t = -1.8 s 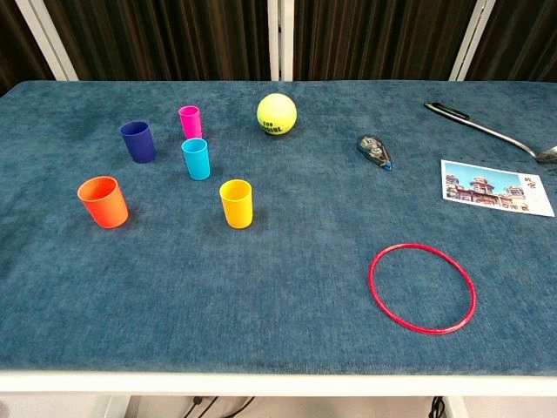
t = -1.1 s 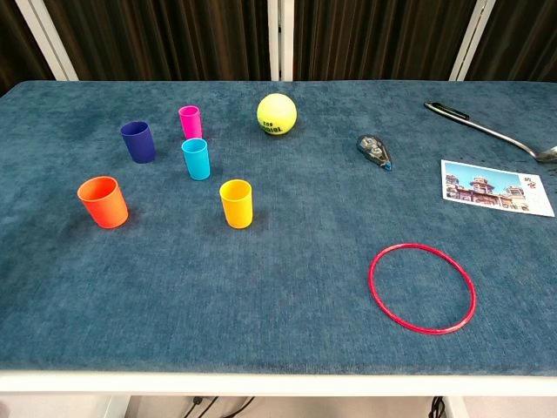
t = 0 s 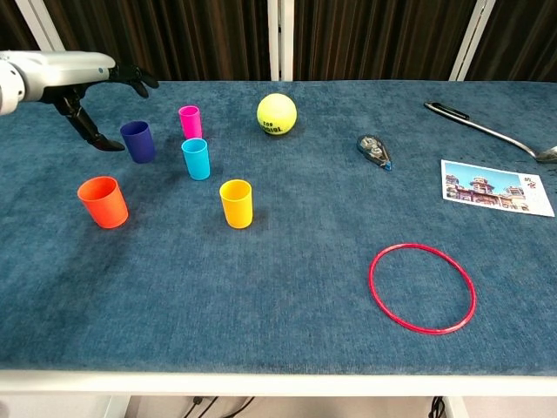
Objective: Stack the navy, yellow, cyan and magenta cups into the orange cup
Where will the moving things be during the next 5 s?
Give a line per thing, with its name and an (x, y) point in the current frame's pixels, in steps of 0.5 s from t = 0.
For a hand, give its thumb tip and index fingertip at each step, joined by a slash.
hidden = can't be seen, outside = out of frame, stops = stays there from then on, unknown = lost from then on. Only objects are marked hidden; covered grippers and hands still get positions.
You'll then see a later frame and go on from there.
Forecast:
navy cup: (138, 142) (138, 142) (138, 142) (142, 125) (132, 110) (101, 113) (82, 143) (86, 170) (88, 176) (97, 191) (104, 199)
five-fingered robot hand: (124, 148)/(158, 86) (127, 147)/(151, 110) (137, 148)/(155, 122) (142, 130)/(154, 108) (133, 114)/(143, 95) (101, 119)/(115, 99) (82, 151)/(99, 132) (86, 180)/(104, 161) (87, 188)/(118, 165) (104, 177)/(154, 134) (153, 180)/(208, 126)

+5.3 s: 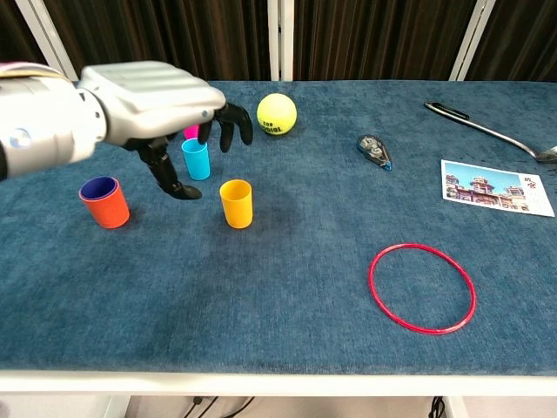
yellow cup: (237, 203) (237, 203) (232, 204) (235, 192) (156, 145) (86, 161) (85, 171) (89, 178) (103, 198) stops
five-fingered robot hand: (200, 195)/(248, 143) (226, 210)/(270, 164) (225, 224)/(249, 196) (238, 210)/(252, 185) (158, 165)/(176, 138) (88, 181)/(107, 157) (87, 189)/(106, 167) (89, 188)/(117, 158) (109, 170)/(157, 115) (183, 160)/(212, 106) (193, 171)/(215, 127)

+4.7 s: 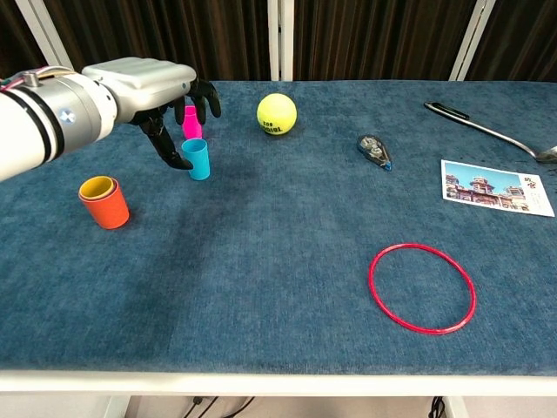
cyan cup: (196, 159) (196, 159) (196, 159) (197, 156) (164, 129) (103, 140) (75, 166) (96, 190) (103, 196) stops
five-fingered robot hand: (191, 166)/(218, 116) (194, 173)/(214, 135) (192, 171)/(206, 145) (196, 167)/(206, 142) (164, 141)/(173, 112) (102, 154)/(112, 124) (74, 181)/(86, 153) (84, 181)/(110, 135) (120, 129)/(144, 77) (168, 114)/(182, 67) (184, 126)/(197, 88)

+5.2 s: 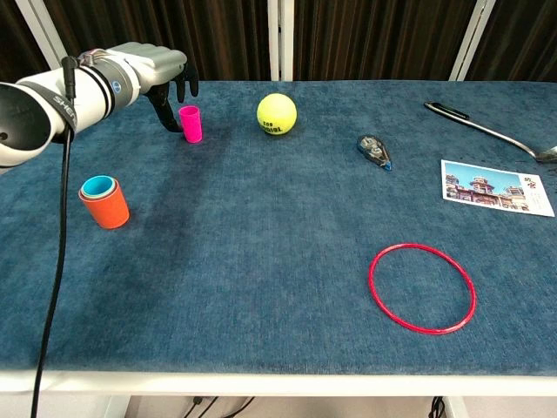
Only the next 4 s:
magenta cup: (191, 124) (191, 124) (190, 124) (189, 124) (192, 118) (194, 92) (124, 132) (91, 158) (98, 187)
five-fingered robot hand: (182, 131)/(195, 95) (189, 133)/(199, 107) (194, 132)/(200, 110) (193, 129)/(196, 108) (198, 124)/(198, 103) (198, 97)/(197, 71) (125, 137)/(131, 111) (93, 165)/(98, 140) (86, 179)/(118, 128)

